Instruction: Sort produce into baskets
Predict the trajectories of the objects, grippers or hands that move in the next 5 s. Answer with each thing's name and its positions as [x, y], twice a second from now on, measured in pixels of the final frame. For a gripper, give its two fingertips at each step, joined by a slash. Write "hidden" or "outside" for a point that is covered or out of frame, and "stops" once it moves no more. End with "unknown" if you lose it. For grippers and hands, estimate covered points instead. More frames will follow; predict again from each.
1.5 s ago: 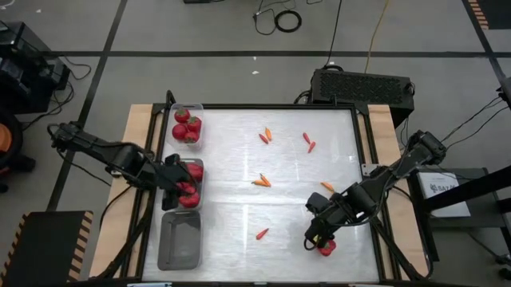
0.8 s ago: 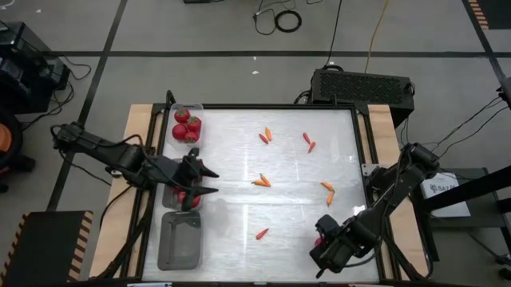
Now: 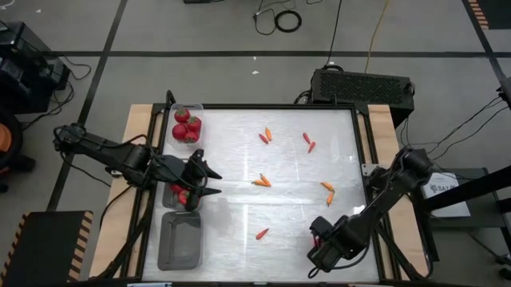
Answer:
red bell pepper: [323, 244] [316, 240] [309, 237] [281, 214] [227, 177] [193, 164] [185, 163] [189, 167] [193, 170] stops
robot's left gripper: [222, 179]/[221, 192] [222, 179]/[221, 192] [219, 179]/[218, 192] [189, 166]/[191, 177] [173, 151]/[176, 161] [167, 145]/[170, 155] [167, 142]/[170, 151] [167, 142]/[170, 151] [166, 142]/[169, 151] [182, 155]/[184, 165] [221, 166]/[221, 177]
robot's right gripper: [319, 252]/[334, 236] [318, 252]/[332, 236] [320, 250]/[329, 238] [279, 219]/[287, 206] [221, 177]/[228, 167] [186, 164]/[192, 154] [180, 168]/[186, 157] [181, 171]/[187, 157] [184, 165]/[192, 151] [219, 166]/[226, 150] [261, 193]/[265, 175]

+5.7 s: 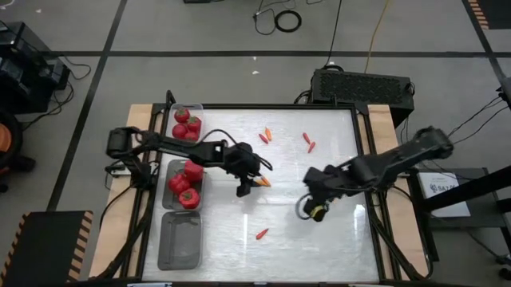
orange chili pepper: [261, 183] [261, 183] [260, 184] [259, 184] [241, 206] [194, 243] [171, 243] [172, 241] hidden hidden hidden
robot's left gripper: [261, 176]/[260, 186] [260, 177]/[261, 187] [259, 180]/[259, 188] [257, 185]/[258, 186] [240, 207]/[240, 209] [191, 244]/[192, 246] [169, 244]/[169, 246] [167, 241]/[168, 243] [166, 238]/[169, 246] [178, 233]/[182, 243] [188, 215]/[192, 223]
robot's right gripper: [305, 207]/[314, 191] [322, 197]/[323, 194] [317, 193]/[317, 193] [317, 193]/[317, 193] [304, 188]/[304, 188] [291, 165]/[291, 165] [294, 148]/[295, 147] [301, 140]/[308, 135] [300, 143]/[308, 136] [302, 141]/[306, 138] [303, 137]/[304, 136]

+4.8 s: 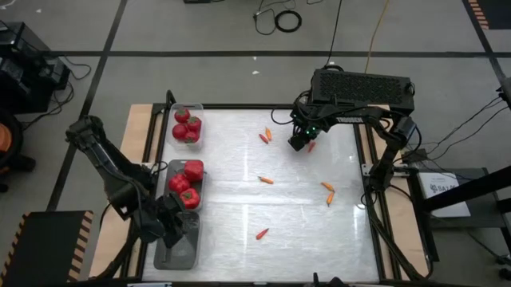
red chili pepper: [308, 140] hidden [269, 141] [230, 186] [212, 203] [198, 212] [194, 220] stops
robot's left gripper: [183, 225]/[187, 233] [203, 182]/[207, 191] [211, 149]/[214, 158] [206, 146]/[208, 156] [201, 144]/[203, 154] [202, 144]/[203, 154] [202, 145]/[203, 155] [207, 141]/[208, 151] [235, 136]/[237, 146] [260, 135]/[261, 144] [264, 135]/[263, 144]
robot's right gripper: [303, 139]/[304, 138] [296, 137]/[296, 136] [263, 159]/[264, 158] [229, 186]/[230, 185] [185, 214]/[186, 212] [182, 222]/[183, 219] [185, 224]/[187, 217] [204, 213]/[205, 206] [255, 195]/[255, 187] [287, 182]/[288, 174] [300, 178]/[302, 172]

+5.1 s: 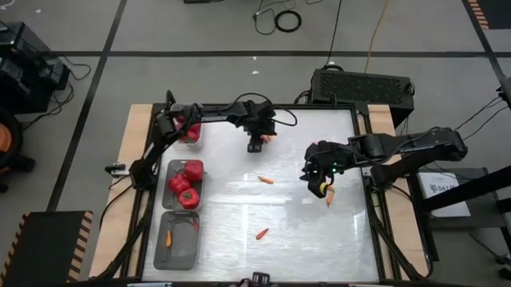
red chili pepper: [263, 139] [263, 139] [264, 141] hidden hidden hidden hidden hidden hidden hidden [181, 240]
robot's left gripper: [263, 134]/[262, 143] [262, 131]/[259, 139] [264, 133]/[260, 141] [264, 135]/[261, 139] [266, 138]/[263, 142] [265, 139]/[264, 141] [266, 142]/[266, 142] [240, 160]/[240, 160] [196, 197]/[196, 197] [180, 236]/[180, 236] [181, 239]/[181, 241]
robot's right gripper: [300, 178]/[302, 172] [295, 178]/[297, 171] [293, 177]/[295, 171] [293, 178]/[295, 172] [293, 180]/[295, 173] [294, 184]/[296, 178] [294, 184]/[296, 178] [293, 183]/[294, 177] [301, 196]/[303, 191] [331, 190]/[335, 184] [328, 188]/[331, 182]

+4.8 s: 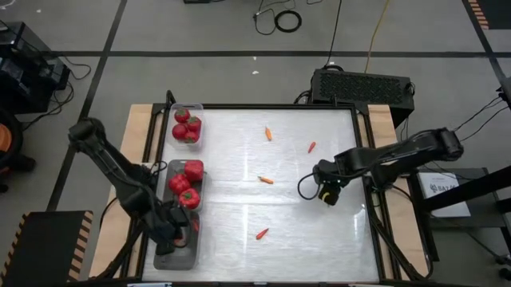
orange chili pepper: hidden hidden hidden hidden hidden hidden [291, 185] [255, 197] [221, 209] [203, 214] [189, 219]
robot's left gripper: [181, 238]/[181, 238] [180, 236]/[181, 244] [188, 241]/[189, 249] [214, 216]/[214, 226] [220, 204]/[219, 214] [220, 202]/[220, 212] [210, 184]/[209, 194] [204, 163]/[204, 173] [204, 163]/[204, 173] [202, 158]/[202, 167] [202, 159]/[202, 168]
robot's right gripper: [329, 189]/[333, 183] [325, 186]/[329, 180] [324, 185]/[330, 176] [322, 186]/[328, 178] [322, 186]/[327, 180] [324, 186]/[324, 186] [304, 182]/[304, 182] [254, 192]/[254, 192] [193, 209]/[193, 209] [177, 219]/[177, 219] [182, 223]/[184, 218]

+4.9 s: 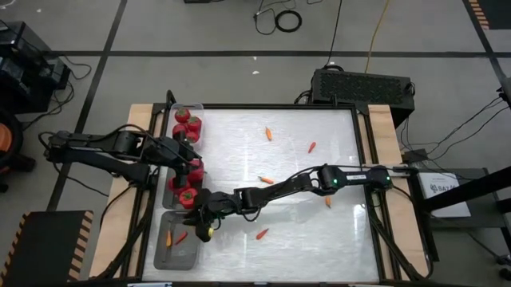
orange chili pepper: [266, 180] [266, 180] [266, 180] [266, 180] [266, 180] [266, 180] [265, 181] [260, 189] [225, 225] [196, 242] [184, 240]
robot's left gripper: [202, 158]/[202, 167] [202, 159]/[202, 168] [214, 156]/[215, 166] [249, 174]/[249, 183] [267, 178]/[267, 186] [267, 175]/[267, 182] [264, 178]/[264, 184] [261, 181]/[261, 182] [221, 230]/[221, 232] [190, 244]/[191, 246] [174, 236]/[175, 240]
robot's right gripper: [183, 223]/[184, 218] [189, 225]/[190, 220] [256, 214]/[256, 210] [305, 216]/[305, 211] [329, 219]/[330, 216] [337, 215]/[338, 212] [336, 214]/[337, 211] [334, 214]/[335, 211] [325, 214]/[325, 210] [322, 213]/[322, 209] [322, 212]/[321, 208]

